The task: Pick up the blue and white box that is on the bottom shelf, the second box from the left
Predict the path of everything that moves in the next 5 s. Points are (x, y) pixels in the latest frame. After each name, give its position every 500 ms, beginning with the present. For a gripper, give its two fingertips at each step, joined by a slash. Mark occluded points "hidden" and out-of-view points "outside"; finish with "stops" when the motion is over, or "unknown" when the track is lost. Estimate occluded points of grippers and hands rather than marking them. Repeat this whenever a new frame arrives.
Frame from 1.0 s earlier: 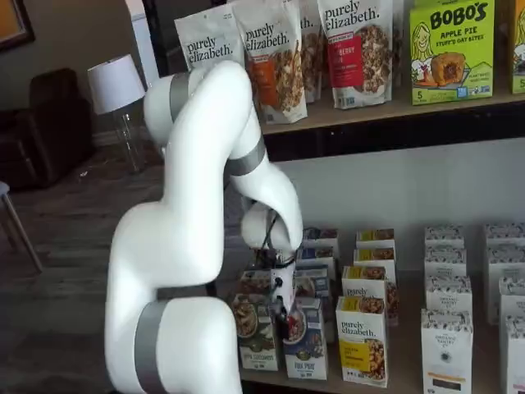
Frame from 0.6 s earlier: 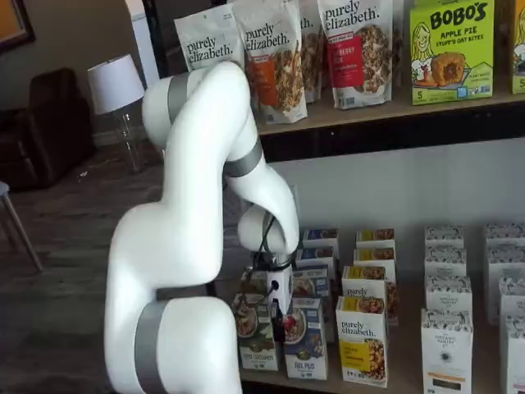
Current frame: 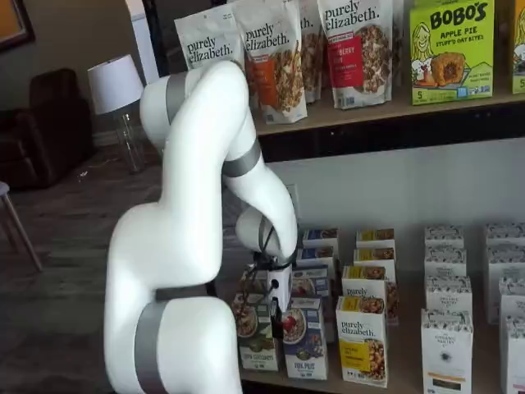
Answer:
gripper: (278, 334)/(285, 308) (277, 328)/(284, 301) (278, 322)/(285, 295) (280, 319)/(287, 293) (283, 318)/(289, 292) (285, 316)/(291, 290) (289, 314)/(294, 289) (292, 314)/(297, 289) (294, 317)/(299, 293) (295, 321)/(300, 297) (296, 325)/(301, 301)

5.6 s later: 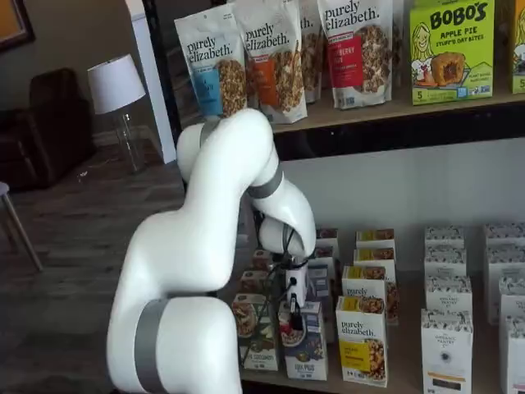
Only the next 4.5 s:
blue and white cereal box: (304, 341) (304, 341) (304, 341) (303, 341) (300, 343) (293, 345) (287, 348) (281, 344) (276, 336) (271, 328)
gripper: (297, 324)/(301, 306) (296, 325)/(300, 306) (295, 325)/(299, 308) (296, 323)/(299, 311) (293, 326)/(296, 313) (290, 329)/(293, 316) (279, 331)/(283, 317) (271, 332)/(275, 317) (265, 330)/(270, 316) (264, 311)/(269, 296)

